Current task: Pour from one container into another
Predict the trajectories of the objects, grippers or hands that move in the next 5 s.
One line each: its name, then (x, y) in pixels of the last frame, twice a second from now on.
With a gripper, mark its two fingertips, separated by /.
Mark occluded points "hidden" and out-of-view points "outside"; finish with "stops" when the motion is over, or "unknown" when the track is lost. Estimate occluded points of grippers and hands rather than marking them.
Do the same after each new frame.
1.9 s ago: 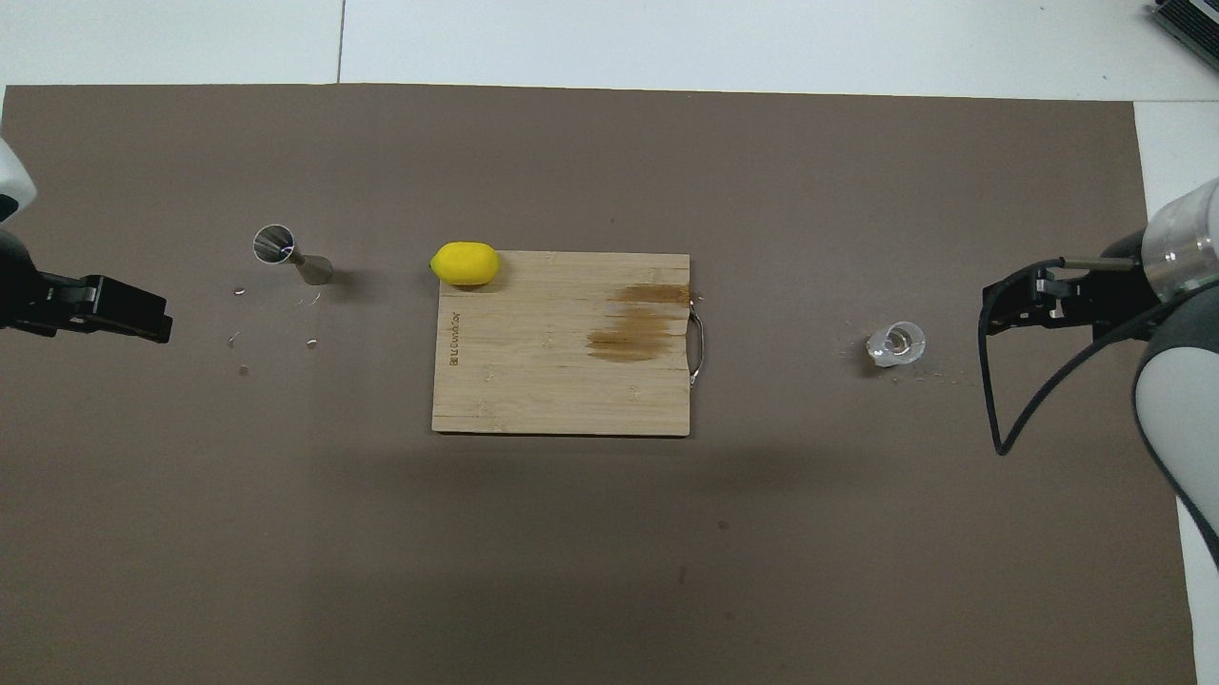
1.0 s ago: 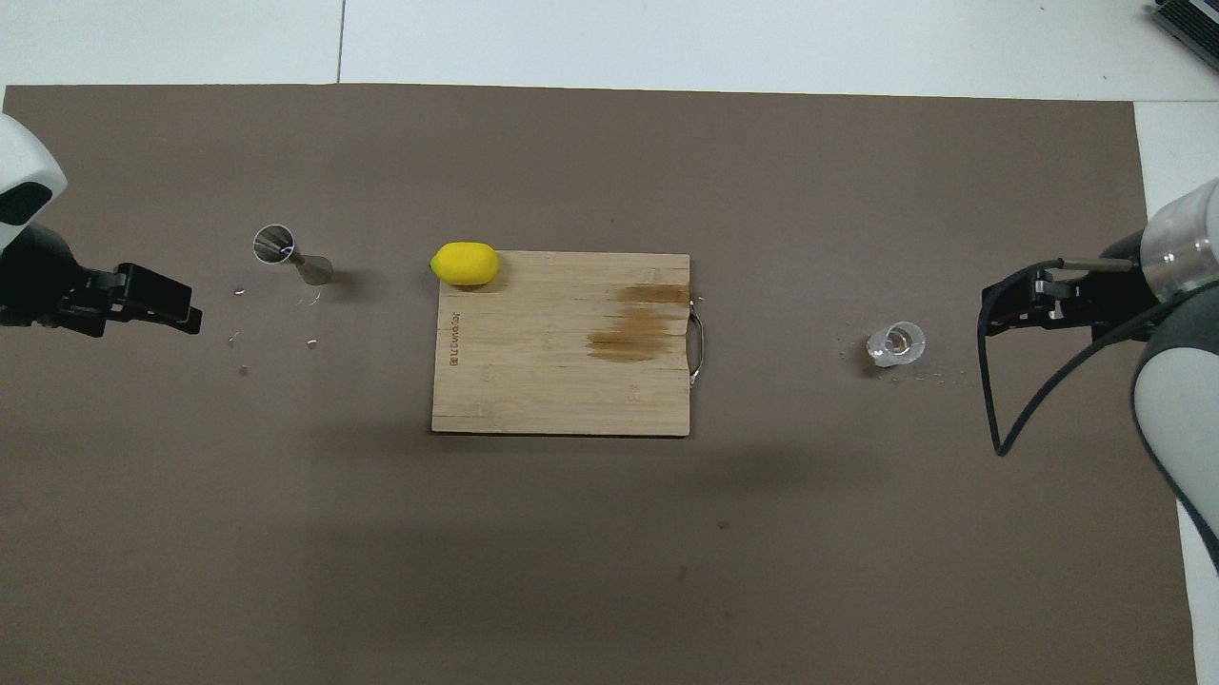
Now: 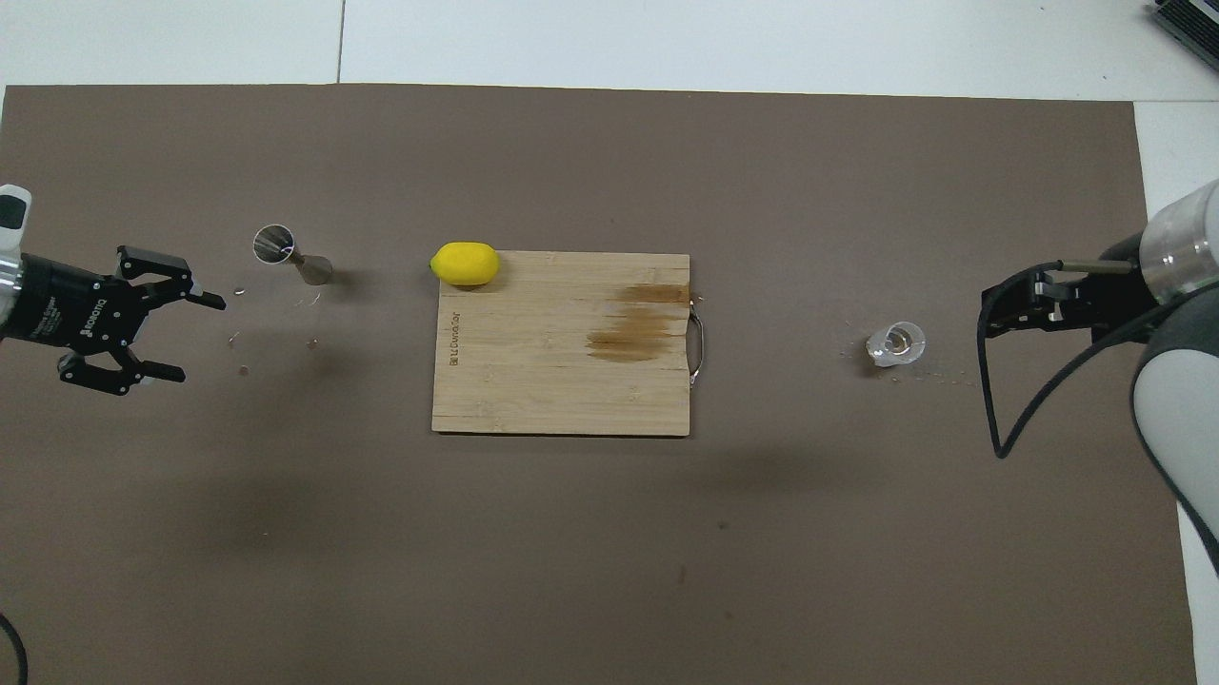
robot's left gripper: (218, 303)/(180, 370) (213, 276)/(211, 352) (206, 254)/(228, 322) (222, 233)/(251, 295) (241, 221)/(274, 280) (252, 216)/(286, 275) (252, 213)/(287, 270) (260, 213)/(293, 265) (262, 214)/(293, 263) (265, 218)/(291, 258) (273, 219)/(292, 249)

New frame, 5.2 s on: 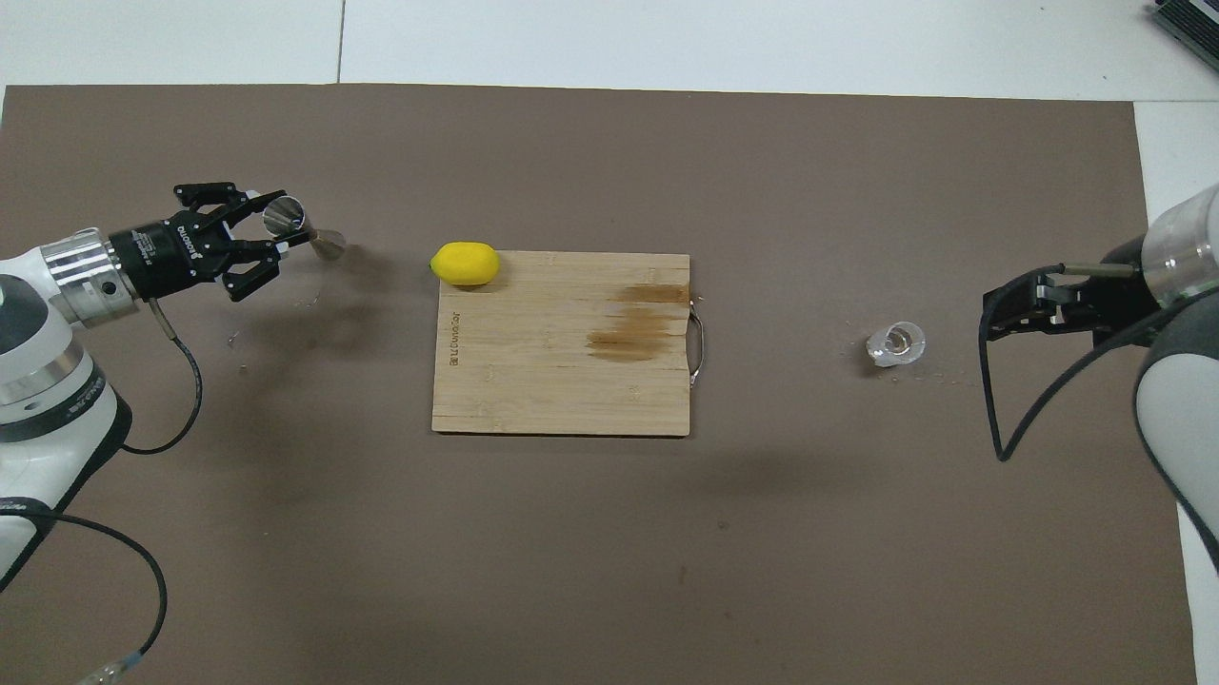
metal jigger: (303, 226) (410, 200) (555, 237) (641, 284) (656, 301) (661, 312) stops
robot's left gripper: (281, 197)/(300, 230) (396, 162)/(411, 201) (560, 205)/(572, 247) (643, 253)/(658, 292) (658, 279)/(672, 316) (663, 285)/(677, 322) (663, 287)/(678, 323) (644, 268)/(671, 336) (629, 235)/(657, 308) (542, 194)/(559, 278) (434, 172)/(434, 258)
robot's right gripper: (1095, 338)/(992, 328) (1102, 338)/(999, 327) (1110, 338)/(1006, 326) (1119, 342)/(1015, 329) (1129, 350)/(1025, 333) (1117, 357)/(1018, 323) (1065, 340)/(993, 278) (1054, 342)/(1011, 271) (965, 341)/(945, 274) (938, 367)/(925, 303) (905, 382)/(894, 319)

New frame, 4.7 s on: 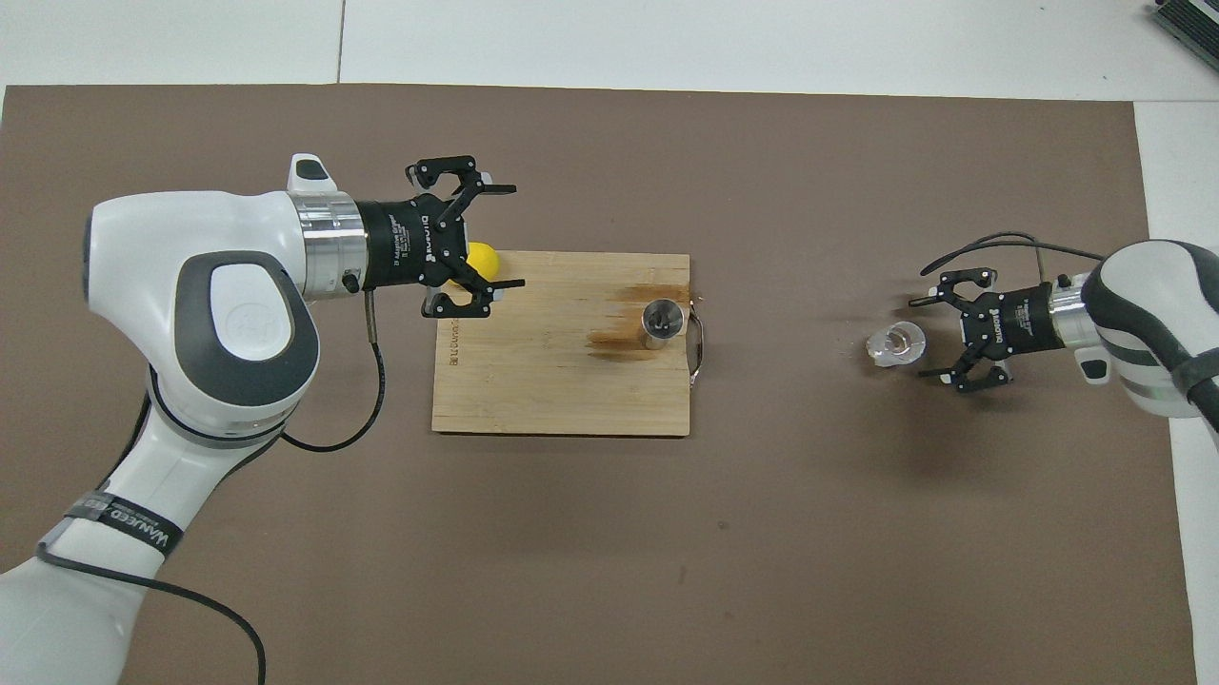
small clear glass: (895, 344) (895, 344) (895, 344) (900, 336) (857, 298) (786, 277) (747, 275) (726, 276) (705, 278) (688, 289) (682, 298)
robot's left gripper: (509, 189)/(519, 274) (369, 155)/(363, 240) (234, 148)/(206, 229) (196, 220)/(119, 259) (140, 306)/(37, 314) (147, 329)/(38, 330) (136, 324)/(27, 329) (164, 323)/(55, 328) stops
robot's right gripper: (921, 370)/(911, 307) (896, 382)/(886, 319) (888, 380)/(877, 318) (886, 359)/(881, 324) (854, 314)/(853, 277) (781, 301)/(777, 264) (729, 285)/(727, 246) (715, 293)/(709, 254) (718, 299)/(709, 261) (704, 309)/(692, 271) (703, 313)/(688, 277)

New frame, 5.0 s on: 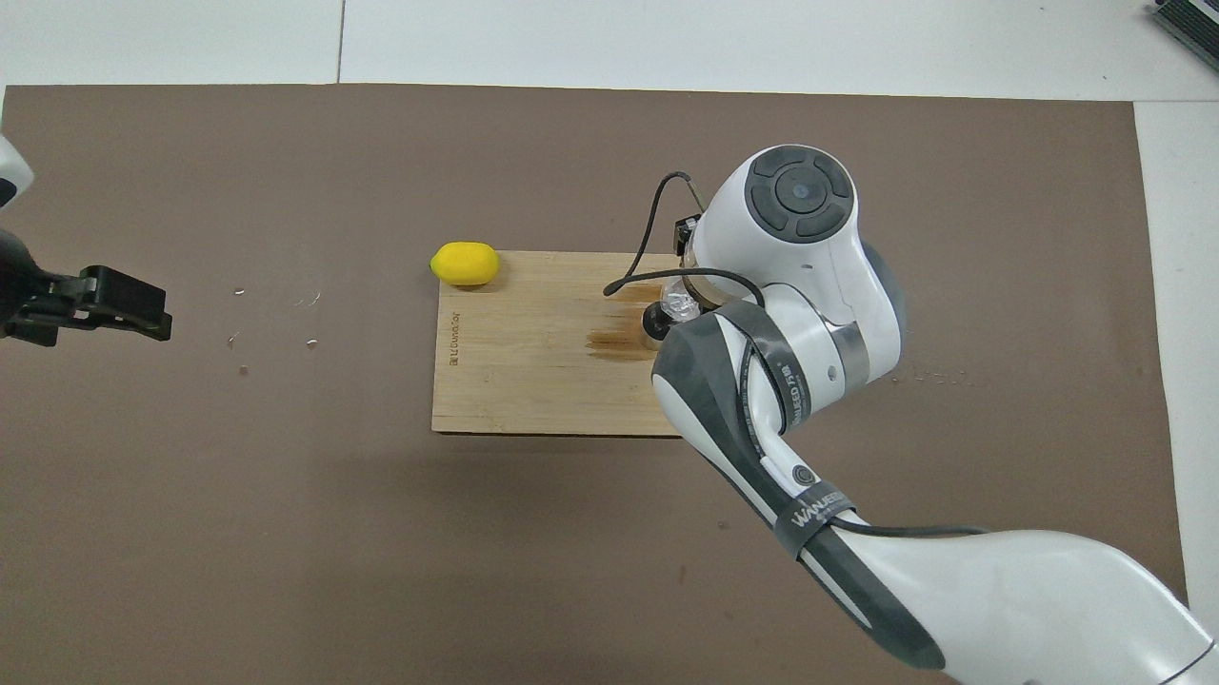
small clear glass: (682, 299) (686, 301) (688, 302) (684, 306) (684, 304) (687, 294) (704, 277) (751, 258) (822, 268) (873, 297) (884, 321)
robot's right gripper: (703, 313)/(688, 277) (708, 311)/(692, 275) (712, 308)/(695, 272) (706, 309)/(688, 273) (709, 305)/(691, 269) (708, 305)/(693, 268) (715, 301)/(705, 262) (748, 287)/(743, 248) (810, 294)/(810, 257) (855, 320)/(854, 284) (869, 342)/(867, 307)

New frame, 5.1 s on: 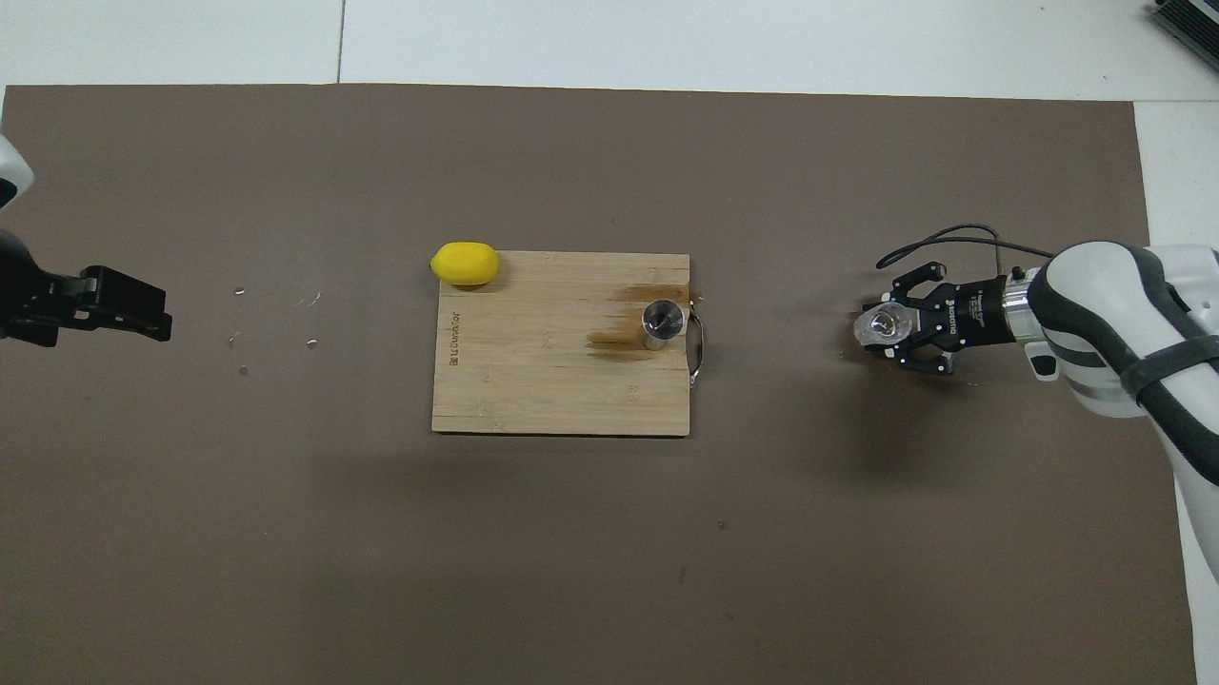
robot's right gripper: (867, 346)/(864, 311) (873, 361)/(868, 300) (921, 369)/(903, 306) (970, 374)/(919, 326) (966, 352)/(897, 325) (1015, 328)/(934, 306) (1051, 295)/(952, 280) (1055, 320)/(955, 303) (1095, 324)/(991, 305) (1088, 336)/(985, 317) (1085, 335)/(982, 319)

